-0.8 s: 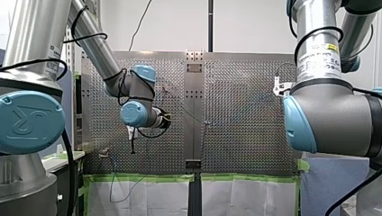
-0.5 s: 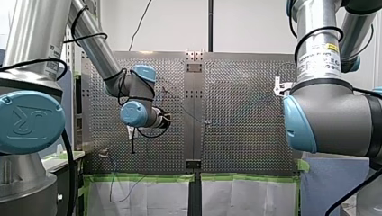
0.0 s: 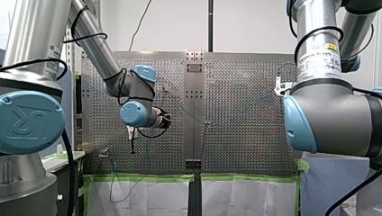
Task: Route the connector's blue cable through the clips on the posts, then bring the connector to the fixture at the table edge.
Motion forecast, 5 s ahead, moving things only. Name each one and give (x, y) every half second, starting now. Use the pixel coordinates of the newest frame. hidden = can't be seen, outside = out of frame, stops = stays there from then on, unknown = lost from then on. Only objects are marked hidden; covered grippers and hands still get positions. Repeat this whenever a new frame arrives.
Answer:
robot's left gripper: (168, 121) (168, 121) (168, 121) (168, 121) (168, 121) (168, 121) (167, 116) (161, 115) (159, 116) (157, 117) (161, 119)
robot's right gripper: (288, 90) (292, 90) (296, 91) (299, 91) (292, 83) (279, 82) (268, 92) (256, 104) (246, 105) (238, 115) (226, 123)

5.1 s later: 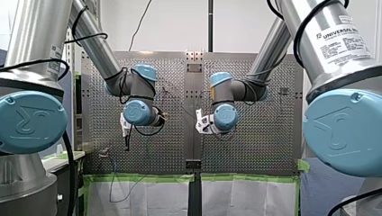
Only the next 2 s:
robot's left gripper: (160, 119) (152, 120) (151, 120) (155, 119) (155, 119)

